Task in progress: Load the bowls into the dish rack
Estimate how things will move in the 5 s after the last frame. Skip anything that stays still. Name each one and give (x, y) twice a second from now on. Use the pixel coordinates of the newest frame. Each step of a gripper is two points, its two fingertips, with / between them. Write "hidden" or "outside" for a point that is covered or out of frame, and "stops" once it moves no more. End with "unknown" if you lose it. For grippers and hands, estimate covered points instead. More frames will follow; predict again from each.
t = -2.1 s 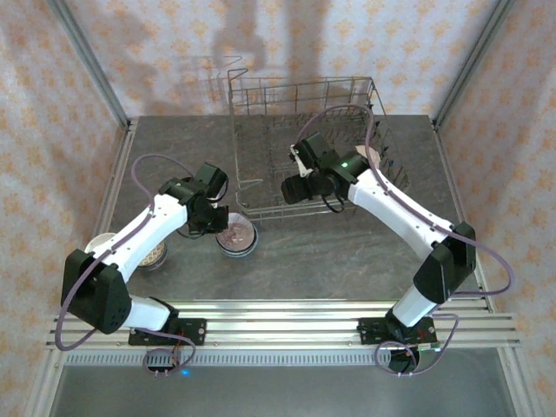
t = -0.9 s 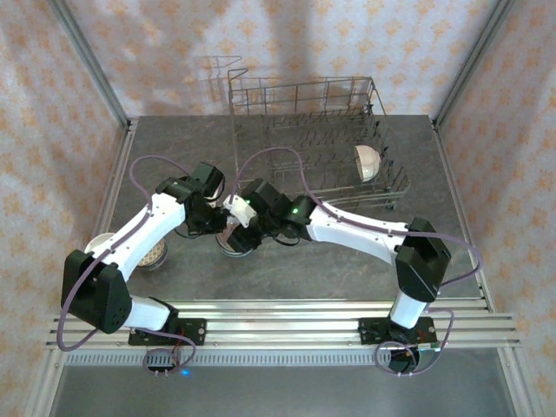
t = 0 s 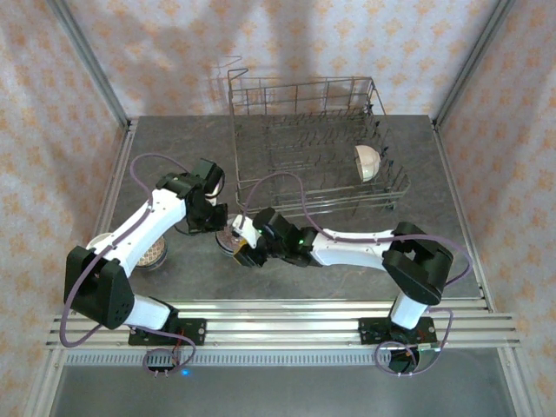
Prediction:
pink striped bowl: (235, 233) (235, 233) (235, 233) (235, 233) (235, 233) (235, 233) (235, 233) (235, 233) (235, 232) (232, 226) (225, 213)
robot's left gripper: (218, 229)/(219, 229) (219, 229)/(219, 229) (220, 229)/(220, 229) (220, 230)/(220, 230) (219, 229)/(222, 228) (216, 232)/(225, 230) (215, 233)/(222, 232) (218, 233)/(219, 233) (217, 233)/(217, 233) (214, 229)/(214, 229) (203, 220)/(203, 220)
robot's right gripper: (236, 254)/(241, 245) (233, 253)/(238, 244) (230, 256)/(233, 248) (228, 250)/(229, 247) (227, 248)/(228, 247) (227, 246)/(227, 246) (227, 246)/(227, 246) (227, 247)/(227, 247) (228, 248)/(233, 239) (233, 235)/(240, 222) (237, 212)/(245, 200)

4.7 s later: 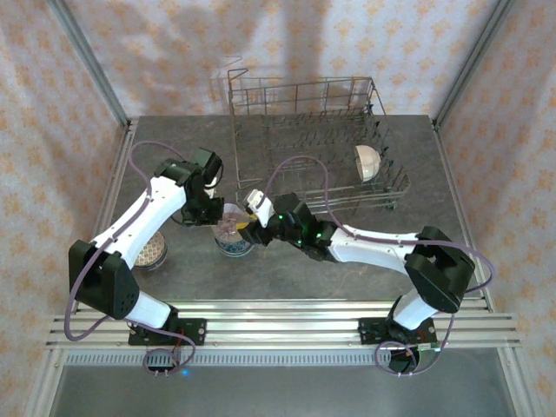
pink striped bowl: (231, 223) (221, 205) (222, 186) (238, 164) (248, 153) (252, 153) (258, 154) (265, 155) (291, 153) (330, 143) (352, 141)
robot's left gripper: (212, 223)/(212, 223) (197, 213)/(197, 213) (196, 182)/(196, 182) (216, 158)/(217, 158) (229, 156)/(229, 156) (233, 156)/(233, 156) (236, 156)/(236, 156) (238, 157)/(248, 156) (223, 155)/(240, 151) (214, 160)/(229, 155) (216, 171)/(230, 167)
robot's right gripper: (238, 226)/(247, 214) (237, 202)/(246, 191) (243, 181)/(253, 173) (246, 167)/(255, 163) (259, 156)/(269, 154) (268, 149)/(279, 148) (269, 154)/(276, 154) (282, 156)/(283, 156) (308, 154)/(308, 154) (351, 139)/(351, 139) (361, 140)/(362, 140)

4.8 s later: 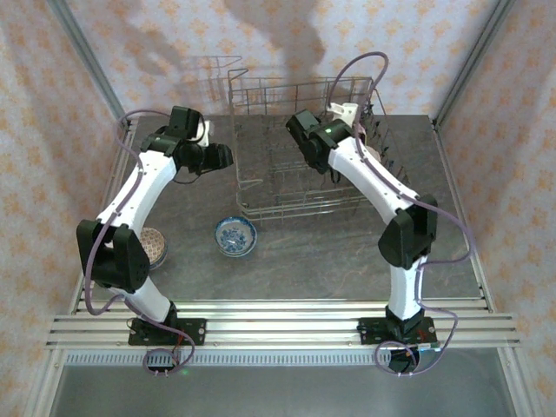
pink striped bowl: (350, 139) (354, 143) (356, 147) (356, 148) (359, 148) (363, 148) (370, 150) (377, 148) (378, 148) (378, 149) (374, 152)
wire dish rack: (314, 149) (314, 149) (314, 149) (316, 149) (318, 150) (321, 151) (327, 153) (330, 153) stops
cream bowl with faint pattern: (367, 163) (367, 163) (367, 163) (370, 162) (372, 162) (376, 163) (381, 163) stops
robot's left gripper: (215, 165)/(229, 161) (218, 175)/(231, 171) (219, 179)/(232, 176) (219, 181)/(232, 177) (220, 183)/(233, 179) (228, 186)/(240, 182) (236, 190)/(248, 187) (240, 192)/(251, 188) stops
robot's right gripper: (362, 138)/(362, 138) (358, 141)/(358, 141) (362, 148)/(362, 148) (363, 147)/(363, 147) (366, 145)/(366, 145) (370, 144)/(370, 144) (378, 146)/(378, 146) (384, 144)/(384, 144) (387, 141)/(387, 141) (384, 147)/(384, 147) (381, 149)/(381, 149)

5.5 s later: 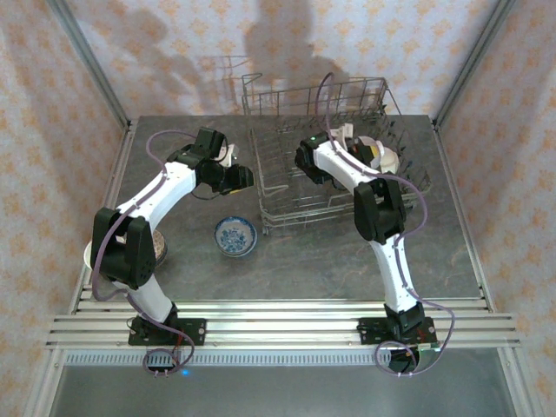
pink striped bowl: (369, 155) (365, 161) (361, 167) stops
blue floral bowl: (235, 236) (235, 236) (235, 236) (235, 236) (235, 236) (235, 236) (235, 236) (235, 236) (235, 235) (229, 221) (215, 181)
robot's left gripper: (242, 187)/(252, 184) (242, 187)/(253, 183) (242, 186)/(252, 183) (241, 186)/(252, 183) (235, 183)/(247, 179) (213, 182)/(228, 178) (201, 227)/(216, 223) (210, 235)/(223, 233) (217, 234)/(219, 234) (215, 222)/(215, 222) (192, 184)/(192, 184)
robot's right gripper: (376, 152)/(376, 152) (369, 160)/(371, 159) (365, 167)/(374, 163) (361, 165)/(377, 158) (358, 167)/(380, 155) (345, 165)/(372, 155) (343, 153)/(373, 148) (340, 153)/(370, 148) (340, 153)/(370, 148) (340, 156)/(370, 150) (335, 144)/(365, 139)

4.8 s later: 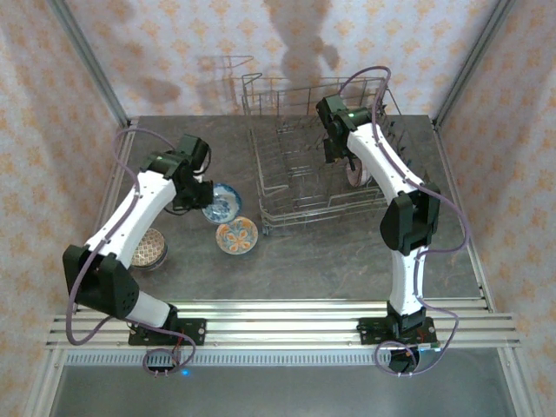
blue floral bowl: (221, 203) (224, 154) (254, 113) (284, 111) (290, 113) (296, 117) (314, 129) (343, 138) (358, 139) (357, 145) (356, 151)
robot's left gripper: (201, 204)/(201, 204) (189, 142)/(190, 142) (235, 117)/(235, 117) (264, 114)/(264, 114) (269, 115)/(269, 115) (276, 118)/(277, 118) (265, 119)/(280, 117) (236, 134)/(252, 131) (229, 139)/(245, 135) (226, 146)/(242, 142) (225, 149)/(241, 145)
robot's right gripper: (340, 155)/(369, 149) (320, 134)/(348, 132) (302, 121)/(324, 120) (300, 113)/(316, 114) (304, 116)/(313, 117) (315, 120)/(316, 120) (331, 131)/(331, 131) (367, 151)/(367, 151) (371, 152)/(371, 152) (364, 153)/(364, 153) (362, 152)/(362, 152)

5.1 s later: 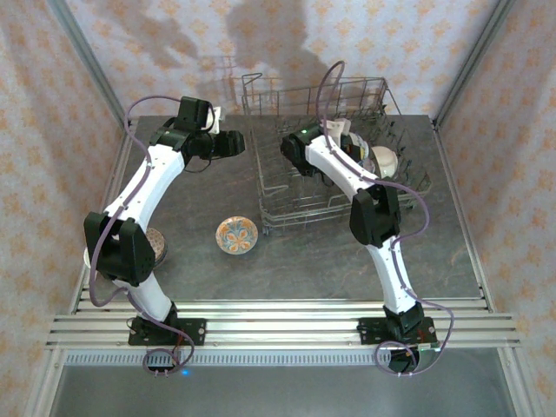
blue floral bowl: (355, 152) (353, 158) (350, 163) (347, 169) (346, 171) stops
robot's left gripper: (225, 149)/(241, 145) (225, 150)/(241, 146) (224, 152)/(240, 148) (224, 155)/(240, 150) (224, 157)/(240, 152) (217, 163)/(234, 158) (200, 210)/(219, 205) (207, 233)/(224, 228) (216, 240)/(228, 237) (222, 241)/(226, 240) (220, 234)/(221, 234)
robot's right gripper: (362, 152)/(362, 152) (354, 152)/(356, 151) (350, 157)/(356, 155) (346, 164)/(356, 162) (341, 165)/(358, 160) (334, 156)/(358, 151) (328, 159)/(354, 156) (327, 161)/(353, 158) (326, 161)/(351, 159) stops

